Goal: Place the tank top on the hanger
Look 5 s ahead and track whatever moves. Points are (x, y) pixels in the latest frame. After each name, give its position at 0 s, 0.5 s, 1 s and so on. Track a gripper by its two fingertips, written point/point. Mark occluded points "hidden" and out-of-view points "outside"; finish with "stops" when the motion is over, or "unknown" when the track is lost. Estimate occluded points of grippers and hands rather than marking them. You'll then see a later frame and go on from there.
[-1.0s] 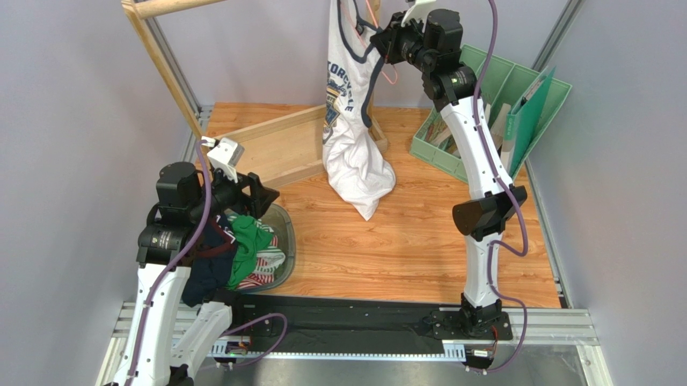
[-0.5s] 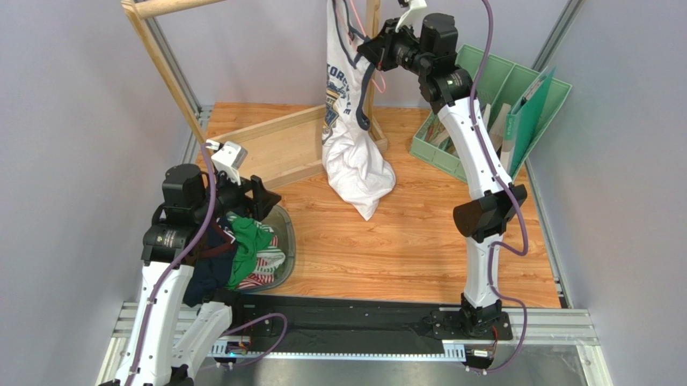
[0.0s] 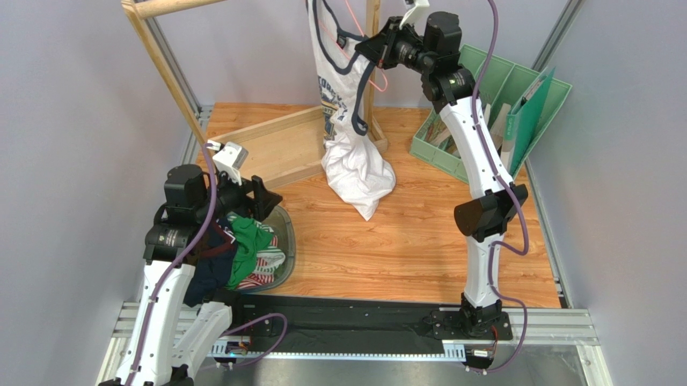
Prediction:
white tank top with navy trim: (351, 113) (351, 113) (353, 116) (354, 116) (354, 116) (354, 116) (353, 113) (345, 98) (338, 85) (341, 91) (342, 95)
robot's left gripper: (258, 185)/(281, 196) (258, 185)/(281, 196) (259, 188)/(282, 199) (268, 181)/(290, 191) (323, 194)/(345, 200) (347, 193)/(372, 192) (356, 185)/(358, 185) (327, 158)/(327, 158) (292, 102)/(292, 102) (285, 143)/(312, 144) (270, 148)/(300, 149)
robot's right gripper: (361, 46)/(361, 46) (361, 50)/(361, 50) (359, 54)/(366, 54) (369, 43)/(397, 43) (419, 65)/(455, 69) (436, 119)/(473, 122) (428, 129)/(462, 132) (426, 132)/(460, 135) (422, 136)/(455, 138) (421, 137)/(454, 140) (421, 160)/(453, 161)

